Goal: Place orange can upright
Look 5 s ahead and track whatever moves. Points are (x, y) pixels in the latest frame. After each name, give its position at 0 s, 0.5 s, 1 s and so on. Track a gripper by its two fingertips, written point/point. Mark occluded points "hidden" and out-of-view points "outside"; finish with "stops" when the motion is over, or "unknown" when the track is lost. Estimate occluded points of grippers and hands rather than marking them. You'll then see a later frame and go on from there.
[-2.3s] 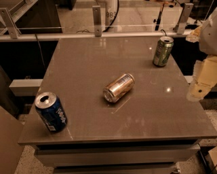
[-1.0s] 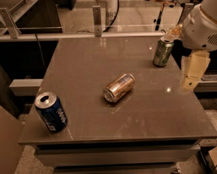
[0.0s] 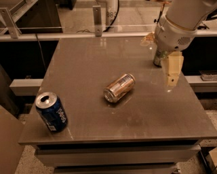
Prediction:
robot gripper: (142, 44)/(170, 88) (129, 47)/(158, 88) (118, 50)/(149, 88) (109, 56)/(142, 91) (104, 65)/(141, 95) (103, 72)/(143, 101) (105, 75)/(148, 103) (105, 75)/(148, 102) (107, 77)/(146, 101) (109, 79)/(145, 101) (115, 81)/(140, 99)

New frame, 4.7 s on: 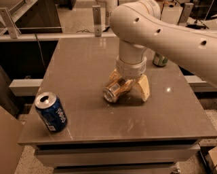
orange can: (119, 88) (122, 89) (122, 89) (124, 85) (125, 81) (127, 80) (131, 80) (135, 83) (139, 86) (141, 88) (140, 87)
robot gripper: (110, 80)/(144, 101) (115, 80)/(139, 97) (117, 80)/(135, 93) (119, 75)/(138, 89) (120, 71)/(140, 84) (121, 70)/(142, 81) (123, 71)/(145, 81) (127, 74)/(150, 83) (130, 77)/(153, 85) (131, 80)/(155, 85) (131, 79)/(155, 85)

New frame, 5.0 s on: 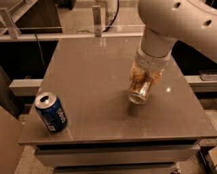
orange can: (140, 87) (141, 82) (144, 77) (145, 78) (148, 85) (151, 89) (151, 88) (154, 86) (156, 83) (154, 79) (150, 74)
robot gripper: (131, 79)/(155, 85) (131, 76)/(155, 79) (133, 73)/(155, 72) (131, 77)/(153, 70) (132, 85)/(151, 73) (134, 90)/(149, 76) (134, 90)/(150, 75) (137, 88)/(149, 71) (140, 87)/(148, 67) (140, 84)/(145, 64) (136, 79)/(140, 58)

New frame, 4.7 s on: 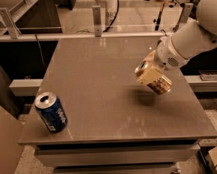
orange can: (153, 77) (149, 72) (145, 69) (142, 67) (141, 67) (141, 70) (141, 72) (142, 75) (143, 77) stops
robot gripper: (139, 83)/(143, 62) (135, 77)/(139, 57) (132, 72)/(135, 53) (129, 70)/(133, 51) (128, 70)/(132, 51) (128, 72)/(133, 53) (129, 74)/(133, 55) (129, 77)/(134, 57) (130, 79)/(134, 59) (131, 79)/(135, 60) (132, 79)/(136, 60)

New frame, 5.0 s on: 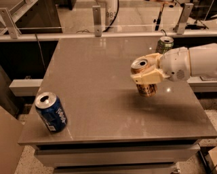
orange can: (144, 77) (142, 76) (140, 75) (139, 77) (138, 78) (138, 79) (139, 81) (140, 82) (141, 84) (142, 85) (144, 87)
robot gripper: (132, 79)/(136, 60) (131, 78)/(134, 59) (130, 76)/(133, 58) (129, 78)/(132, 59) (128, 80)/(130, 61) (127, 82)/(130, 62) (129, 84)/(131, 63) (129, 85)/(131, 64) (131, 90)/(133, 62) (135, 95)/(136, 57) (138, 101)/(139, 53)

